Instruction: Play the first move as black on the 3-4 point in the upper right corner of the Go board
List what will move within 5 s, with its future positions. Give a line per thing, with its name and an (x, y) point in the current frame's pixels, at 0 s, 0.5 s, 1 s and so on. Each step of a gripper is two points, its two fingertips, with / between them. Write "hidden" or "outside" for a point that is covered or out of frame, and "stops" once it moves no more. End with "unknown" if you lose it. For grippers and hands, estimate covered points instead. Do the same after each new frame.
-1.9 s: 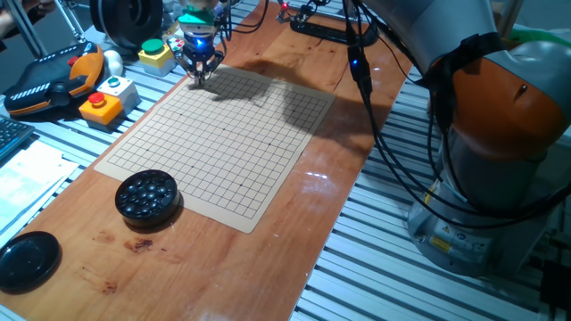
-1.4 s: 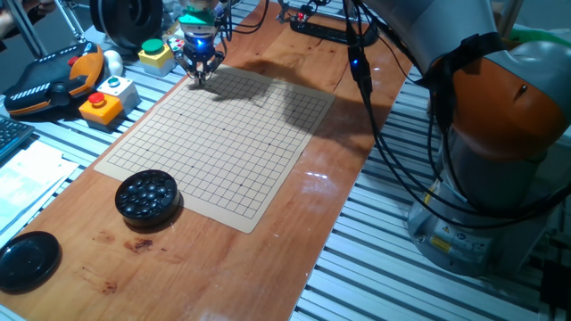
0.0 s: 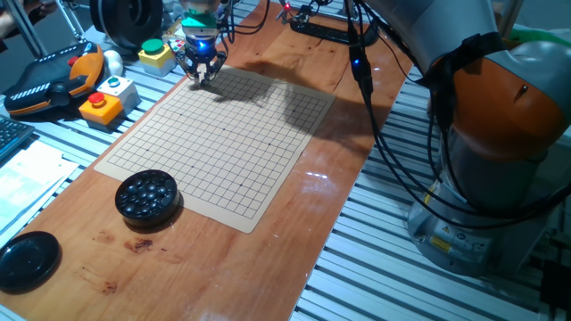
gripper: (196, 81)/(203, 81) (196, 81)/(203, 81) (196, 81)/(203, 81) (196, 81)/(203, 80) (196, 79)/(204, 78) (196, 72)/(202, 72) (199, 66)/(199, 66) (198, 59)/(198, 59) (193, 61)/(193, 61) (197, 64)/(197, 64) (199, 67)/(199, 67)

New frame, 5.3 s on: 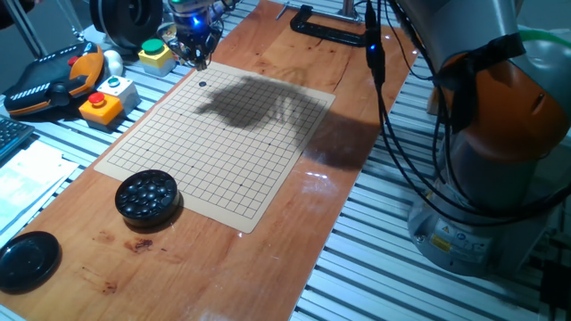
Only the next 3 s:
gripper: (200, 67)/(200, 67) (200, 67)/(200, 67) (200, 67)/(200, 67) (205, 65)/(205, 65) (211, 59)/(211, 59) stops

